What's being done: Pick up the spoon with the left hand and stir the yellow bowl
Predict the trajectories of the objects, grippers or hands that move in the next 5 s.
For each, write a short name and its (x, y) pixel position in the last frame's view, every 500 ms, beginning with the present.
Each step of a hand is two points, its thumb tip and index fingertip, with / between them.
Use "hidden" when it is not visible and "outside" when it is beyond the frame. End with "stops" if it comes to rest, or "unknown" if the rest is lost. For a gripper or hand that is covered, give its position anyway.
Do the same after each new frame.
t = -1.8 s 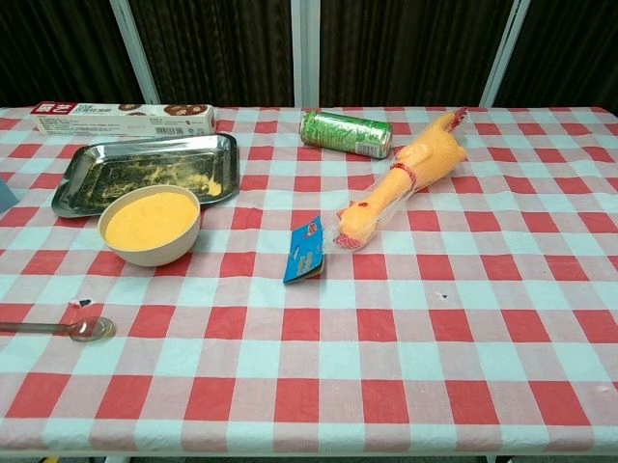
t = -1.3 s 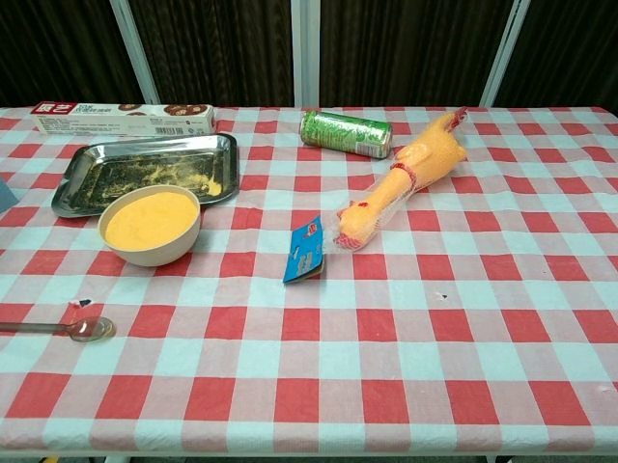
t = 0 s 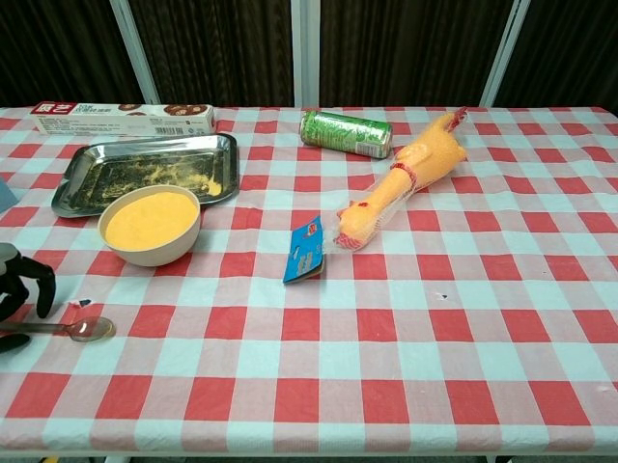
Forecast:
translucent plastic spoon: (58, 329) (58, 328) (57, 302) (95, 212) (130, 199) (136, 209) (136, 209) (136, 209) (135, 210) (124, 196) (124, 185)
left robot hand: (27, 339)/(43, 314) (28, 331)/(39, 317) (23, 300)/(34, 288) (63, 209)/(72, 199) (95, 193)/(108, 178) (101, 204)/(114, 188) (107, 206)/(118, 197) (114, 211)/(123, 199) (116, 210)/(123, 199) (106, 194)/(113, 184) (104, 178)/(113, 168)

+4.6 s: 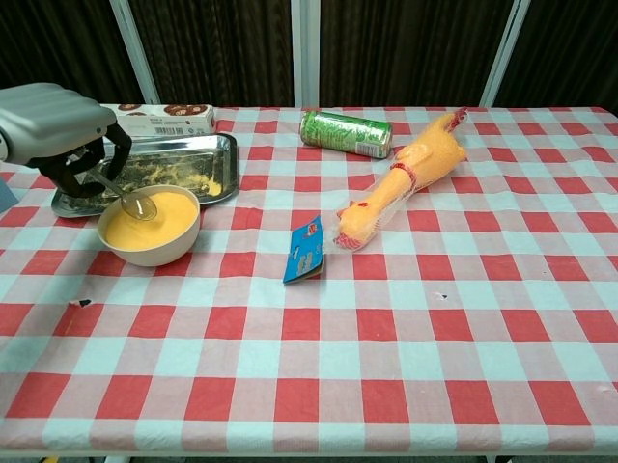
translucent plastic spoon: (120, 191) (125, 184) (134, 193) (133, 197) (126, 191) (123, 186) (133, 200) (127, 197) (118, 192) (120, 190) (117, 186)
left robot hand: (102, 188)/(109, 178) (104, 176)/(114, 165) (112, 187)/(125, 177) (114, 191)/(125, 182) (109, 183)/(118, 174) (103, 177)/(115, 167) (115, 196)/(126, 186) (108, 191)/(115, 182) (96, 181)/(103, 172) (99, 180)/(108, 171) (98, 178)/(110, 169)

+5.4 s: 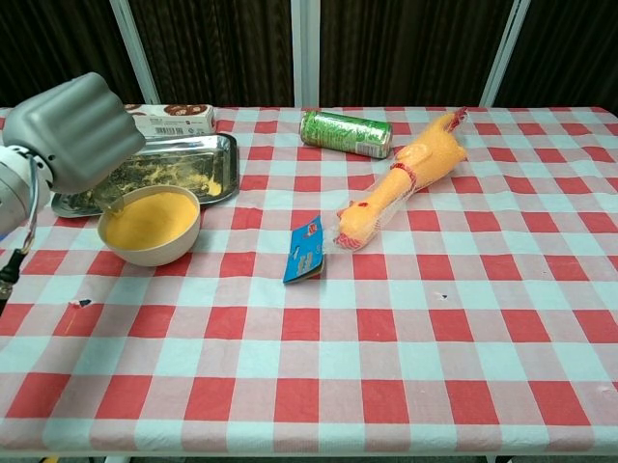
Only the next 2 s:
translucent plastic spoon: (100, 182) (128, 171) (141, 162) (129, 143) (134, 144)
left robot hand: (85, 174)/(98, 164) (108, 163)/(121, 153) (121, 158)/(128, 147) (113, 146)/(116, 136) (116, 156)/(128, 132)

